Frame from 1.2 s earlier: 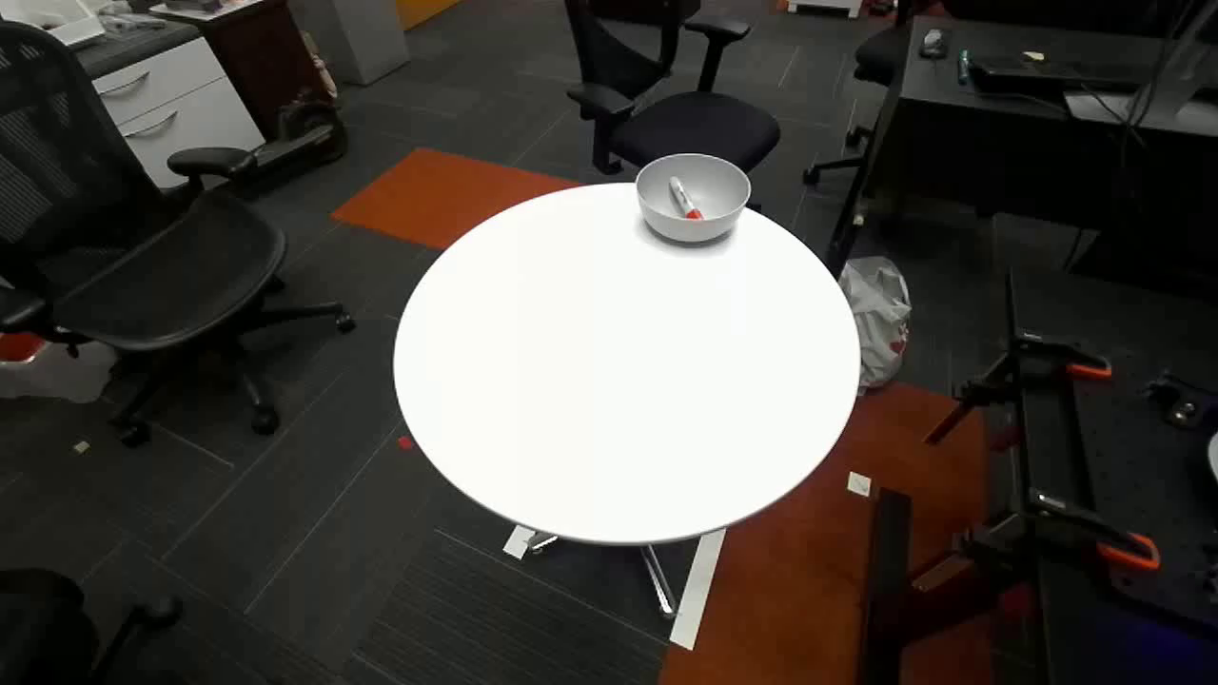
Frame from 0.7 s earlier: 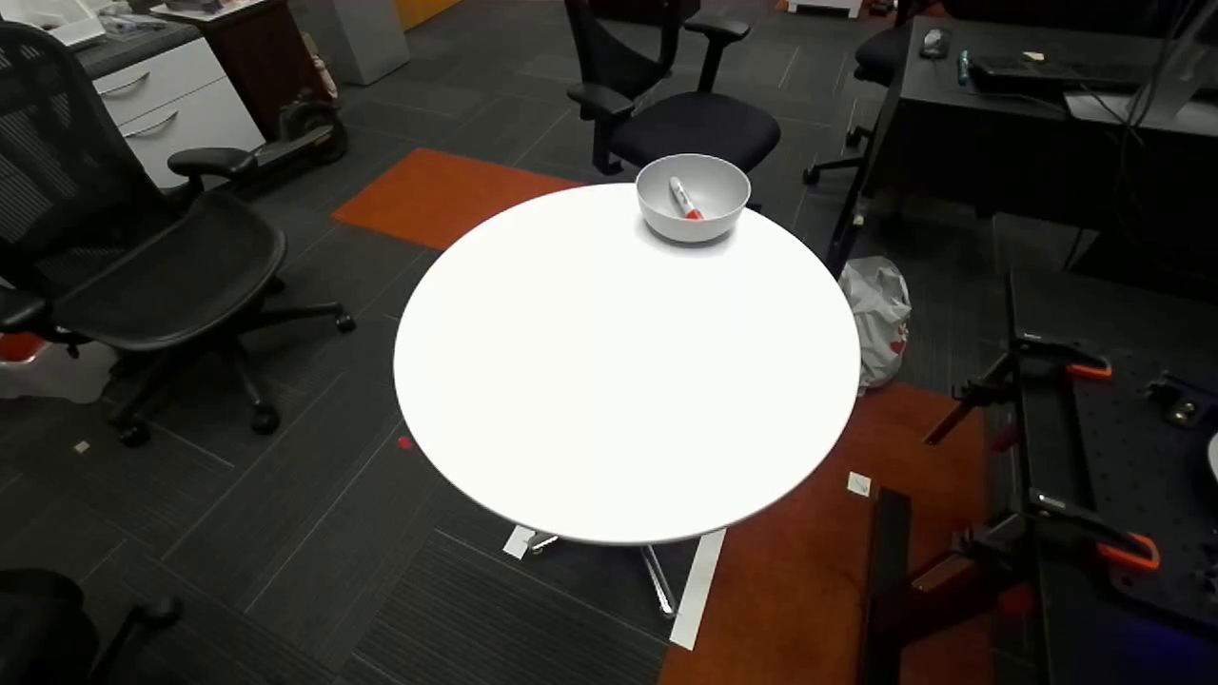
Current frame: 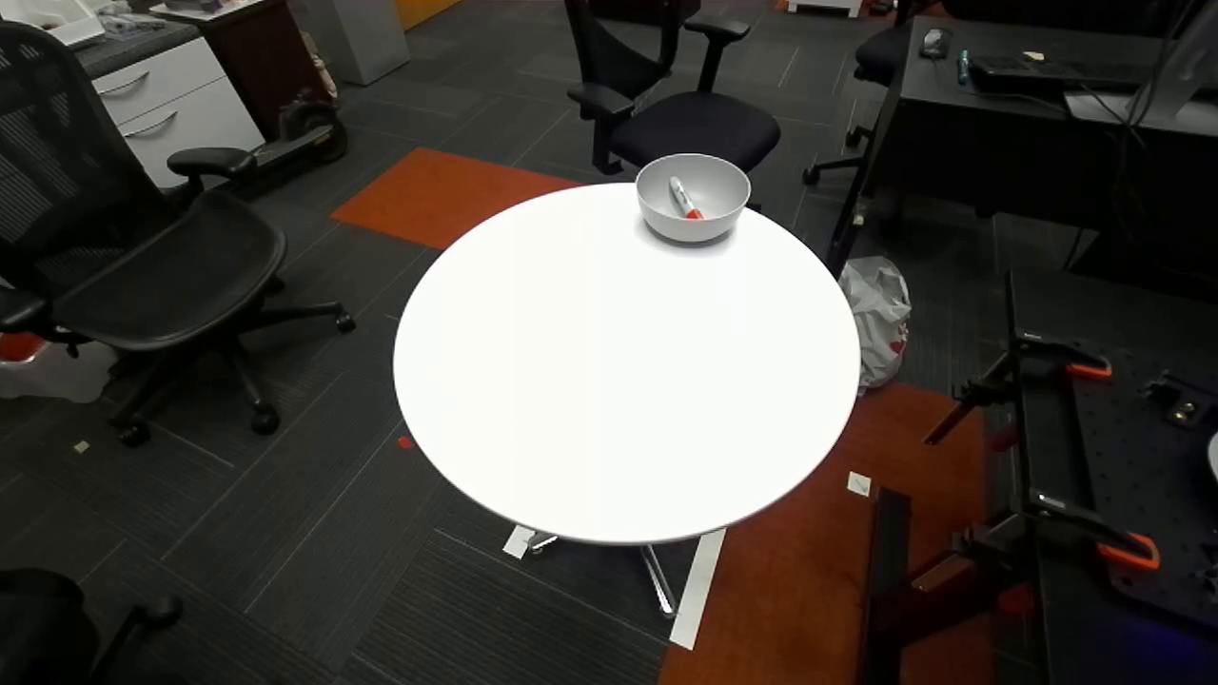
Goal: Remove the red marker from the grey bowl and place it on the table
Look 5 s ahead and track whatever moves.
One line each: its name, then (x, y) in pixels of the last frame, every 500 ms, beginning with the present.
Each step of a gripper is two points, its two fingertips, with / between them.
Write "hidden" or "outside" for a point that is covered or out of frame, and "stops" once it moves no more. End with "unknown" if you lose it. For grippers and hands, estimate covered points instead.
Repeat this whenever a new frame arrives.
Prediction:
gripper: outside outside outside (753, 37)/(688, 42) (746, 71)/(685, 81) (761, 102)/(702, 118) (758, 108)/(699, 125) (738, 131)/(681, 146) (728, 145)/(674, 158) (731, 160)/(680, 176) (728, 174)/(679, 193)

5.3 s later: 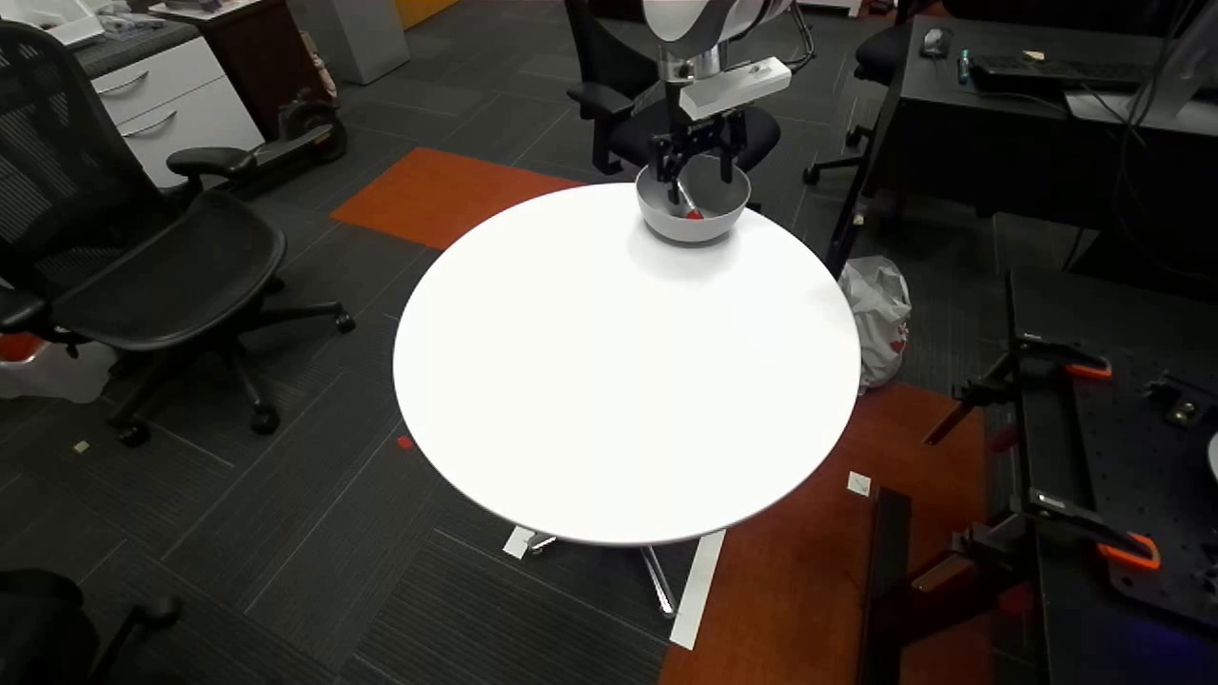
red-capped marker: (687, 204) (688, 203) (695, 197) (686, 192) (674, 169) (678, 154) (688, 206) (705, 250) (729, 280) (740, 273) (748, 261)
gripper: (725, 181)/(677, 200) (721, 190)/(684, 207) (710, 207)/(699, 212) (697, 206)/(688, 210) (680, 171)/(671, 174) (686, 157)/(676, 161) (695, 208)/(686, 215) (712, 253)/(704, 261) (739, 258)/(724, 276) (753, 240)/(717, 283) (754, 238)/(715, 283)

